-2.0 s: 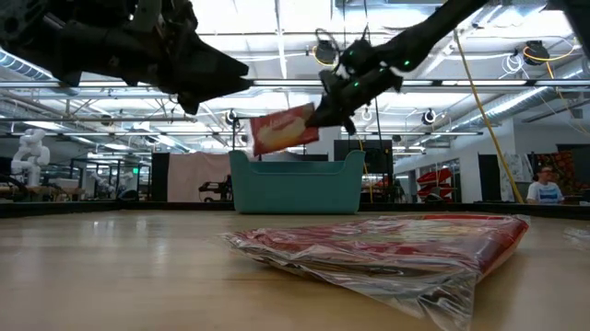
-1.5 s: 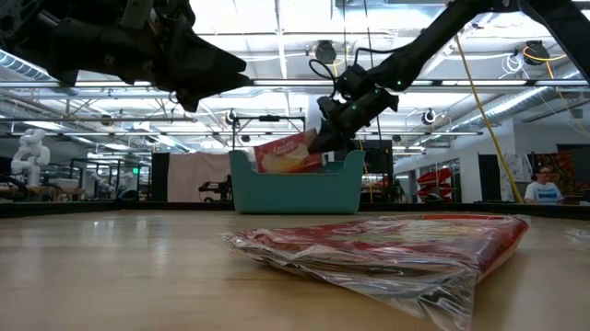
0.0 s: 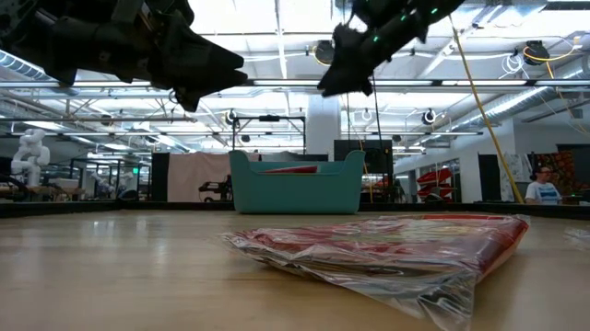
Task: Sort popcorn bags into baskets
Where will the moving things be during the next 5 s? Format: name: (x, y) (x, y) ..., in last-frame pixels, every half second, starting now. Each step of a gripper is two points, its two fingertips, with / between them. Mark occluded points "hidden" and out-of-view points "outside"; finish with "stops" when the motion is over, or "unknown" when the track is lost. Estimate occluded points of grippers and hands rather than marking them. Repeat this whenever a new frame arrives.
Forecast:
red popcorn bag: (387, 251) (387, 251) (387, 251) (357, 246) (306, 239) (255, 231) (252, 229) (281, 214) (285, 166) (279, 124) (273, 82)
robot's left gripper: (247, 78)/(242, 63) (233, 72)/(222, 55) (262, 108)/(233, 82) (314, 193)/(301, 193) (243, 195)/(236, 206) (209, 183)/(194, 181) (222, 224)/(190, 225) (223, 226)/(222, 226) (229, 121)/(229, 121) (210, 79)/(210, 79) (223, 50)/(223, 50)
robot's right gripper: (317, 89)/(321, 96) (338, 53)/(340, 68) (350, 103)/(354, 116) (348, 108)/(353, 119) (349, 111)/(354, 122) (354, 119)/(359, 130) (356, 116)/(360, 127) (356, 115)/(360, 125) (356, 116)/(360, 127) (357, 106)/(361, 119) (358, 101)/(362, 113)

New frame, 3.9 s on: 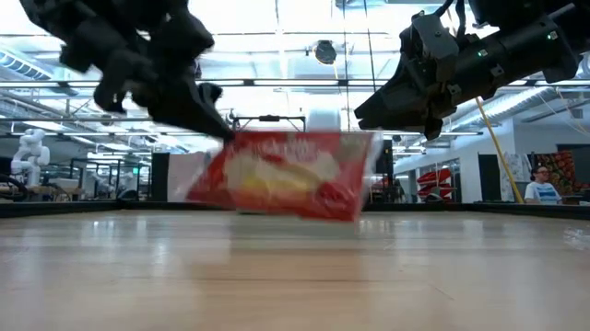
red popcorn bag: (286, 175) (280, 133) (275, 91) (271, 65) (277, 105) (283, 146) (286, 163) stops
robot's left gripper: (232, 140)/(232, 140) (212, 83)/(212, 83) (219, 56)/(219, 56) (232, 54)/(232, 54) (246, 98)/(246, 98) (255, 134)/(256, 134) (247, 142)/(248, 143) (240, 147)/(245, 148) (254, 108)/(255, 106) (252, 79)/(250, 75) (247, 75)/(245, 70)
robot's right gripper: (357, 116)/(360, 127) (356, 111)/(361, 123) (358, 100)/(362, 112) (352, 122)/(357, 134) (351, 123)/(356, 134) (349, 121)/(354, 132) (349, 121)/(354, 132) (349, 118)/(353, 131) (449, 129)/(447, 150) outside outside

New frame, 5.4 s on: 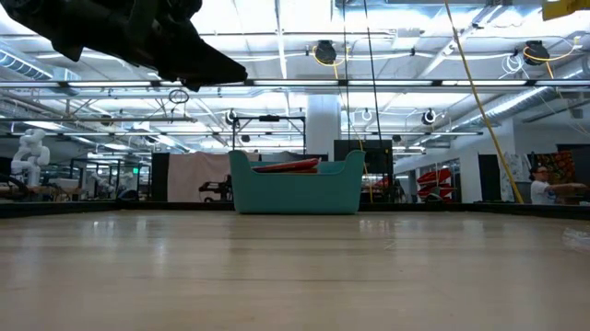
red popcorn bag: (588, 241) (588, 250) (564, 245) (451, 218) (393, 186) (390, 170) (348, 134) (333, 140) (321, 121) (310, 95) (297, 74)
robot's left gripper: (247, 76)/(244, 72) (245, 81)/(243, 77) (247, 85)/(244, 80) (282, 112)/(279, 103) (324, 173)/(331, 157) (334, 170)/(335, 169) (290, 128)/(290, 128) (281, 118)/(280, 118) (281, 116)/(282, 116) (238, 95)/(244, 92) (205, 104)/(206, 96)
robot's right gripper: outside outside outside (437, 195)/(437, 195) (396, 140)/(396, 140) (396, 116)/(396, 116) (394, 65)/(396, 77) (367, 113)/(368, 123) (349, 120)/(349, 121) (343, 100)/(343, 100) (316, 59)/(317, 59)

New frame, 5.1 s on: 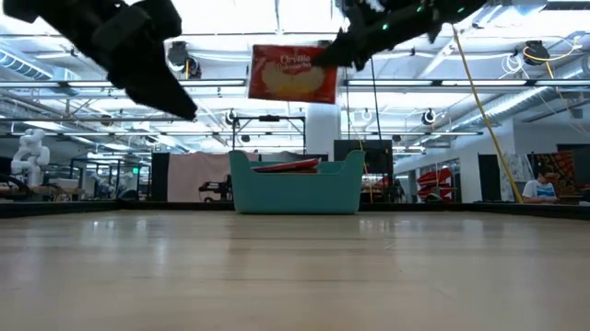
red popcorn bag: (293, 74) (286, 121) (293, 148) (297, 157) (299, 160) (295, 161) (288, 163) stops
robot's left gripper: (196, 116)/(196, 109) (186, 123)/(185, 114) (194, 103)/(192, 90) (194, 103)/(192, 90) (194, 105)/(191, 93) (187, 111)/(184, 100) (164, 132)/(158, 125) (34, 179)/outside outside outside (99, 138)/(99, 138)
robot's right gripper: (312, 62)/(312, 62) (301, 109)/(301, 110) (306, 131)/(308, 134) (304, 126)/(309, 131) (288, 139)/(290, 142) (288, 162)/(289, 162) (272, 138)/(273, 139) (263, 98)/(264, 99) (285, 92)/(285, 94) (274, 65)/(274, 67) (277, 85)/(278, 87)

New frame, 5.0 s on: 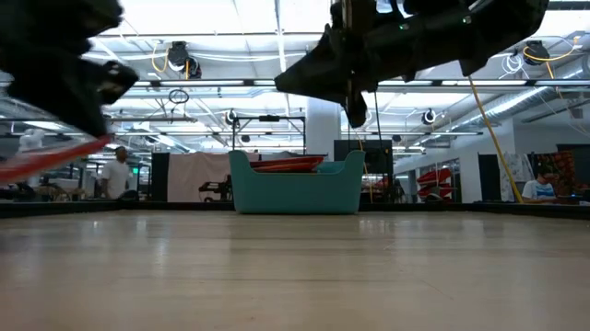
red popcorn bag: (32, 163) (111, 182) (117, 180) (130, 176) (147, 171) (183, 149) (250, 103) (266, 61) (269, 34) (273, 45) (277, 64)
robot's left gripper: (99, 138)/(99, 138) (186, 120)/(186, 120) (192, 115)/(192, 115) (193, 114)/(193, 114) (207, 96)/(207, 96) (207, 89)/(204, 85) (184, 98)/(182, 91) (203, 82)/(197, 56) (229, 72)/(226, 55) (241, 54)/(241, 52) (247, 64)/(247, 64)
robot's right gripper: (277, 85)/(278, 87) (204, 88)/(214, 107) (168, 115)/(186, 140) (189, 128)/(209, 152) (184, 135)/(197, 149) (216, 144)/(218, 145) (280, 90)/(281, 92) (297, 50)/(298, 52) (296, 23)/(296, 26) (300, 30)/(301, 34) (334, 114)/(340, 119)

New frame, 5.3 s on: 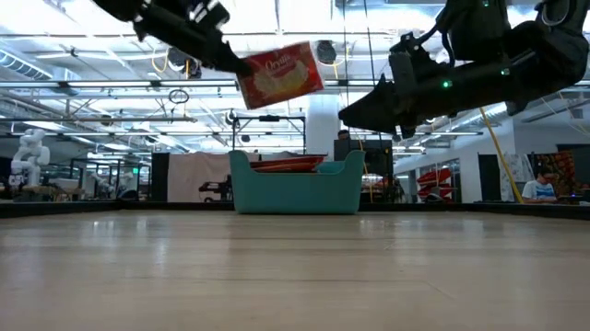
red popcorn bag: (279, 75) (279, 102) (278, 129) (276, 140) (281, 151) (286, 159) stops
robot's left gripper: (252, 73)/(252, 72) (257, 127)/(257, 127) (253, 132)/(253, 131) (254, 130)/(254, 129) (254, 134)/(255, 132) (270, 129)/(272, 129) (290, 157)/(291, 157) (294, 157)/(294, 157) (293, 133)/(294, 132) (289, 156)/(289, 156) (279, 170)/(278, 170)

